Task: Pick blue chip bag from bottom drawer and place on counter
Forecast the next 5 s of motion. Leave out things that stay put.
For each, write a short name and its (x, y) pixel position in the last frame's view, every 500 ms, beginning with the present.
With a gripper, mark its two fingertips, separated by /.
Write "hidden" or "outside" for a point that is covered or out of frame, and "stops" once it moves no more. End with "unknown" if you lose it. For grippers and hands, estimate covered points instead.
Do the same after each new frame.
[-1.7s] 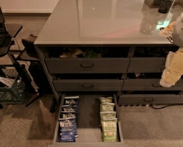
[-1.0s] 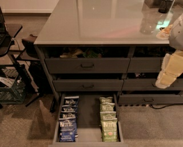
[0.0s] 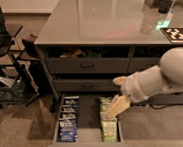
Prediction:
robot gripper with yellow fingers: (105, 116)/(114, 81) (73, 131)/(87, 102) (53, 138)/(69, 113) (46, 140)/(60, 117) (48, 140)/(63, 116) (61, 135)/(77, 110) (73, 127)/(88, 106) (80, 120)/(94, 102) (81, 119)/(94, 102) (79, 122)/(91, 106) (76, 126)/(88, 111)

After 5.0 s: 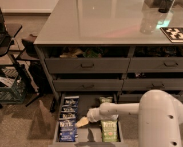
robot gripper with yellow fingers: (76, 126)/(88, 111) (73, 130)/(83, 116) (69, 134)/(79, 120) (67, 137)/(76, 123) (66, 138)/(75, 123) (66, 137)/(74, 124) (66, 137)/(75, 124) (66, 138)/(76, 124) (67, 138)/(77, 124) (67, 139)/(78, 123) (67, 136)/(76, 124)

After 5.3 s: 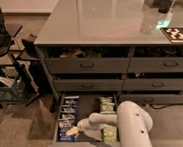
robot gripper with yellow fingers: (66, 134)/(75, 124) (64, 134)/(72, 125) (61, 136)/(71, 124) (61, 137)/(70, 124) (63, 133)/(68, 125) (63, 132)/(67, 126) (60, 134)/(68, 124) (62, 132)/(67, 125) (62, 132)/(67, 126) (63, 133)/(68, 126) (63, 134)/(69, 125)

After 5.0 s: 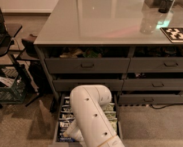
blue chip bag: (67, 131) (67, 131) (66, 131) (66, 131) (67, 131) (66, 132) (66, 133) (66, 133) (66, 133) (67, 131) (71, 123)
robot gripper with yellow fingers: (63, 134)/(69, 125) (63, 135)/(69, 126) (63, 135)/(68, 127) (64, 135)/(68, 128) (64, 134)/(68, 128) (64, 134)/(67, 130) (65, 133)/(66, 131) (65, 133)/(66, 131) (65, 133)/(67, 131) (68, 130)/(69, 128) (73, 123)/(74, 120)

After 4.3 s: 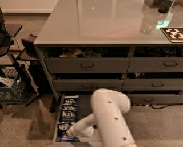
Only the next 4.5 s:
blue chip bag: (66, 133) (70, 126) (74, 118) (84, 115) (101, 121) (105, 128) (106, 135) (105, 140) (102, 129) (97, 114)
robot gripper with yellow fingers: (66, 133)/(67, 130) (71, 125)/(73, 123) (76, 118)/(78, 115) (86, 115)/(88, 111) (103, 120)/(105, 117) (108, 127)/(109, 123) (110, 134)/(111, 129) (112, 140)/(112, 134) (108, 129)/(108, 123) (104, 114)/(105, 108)

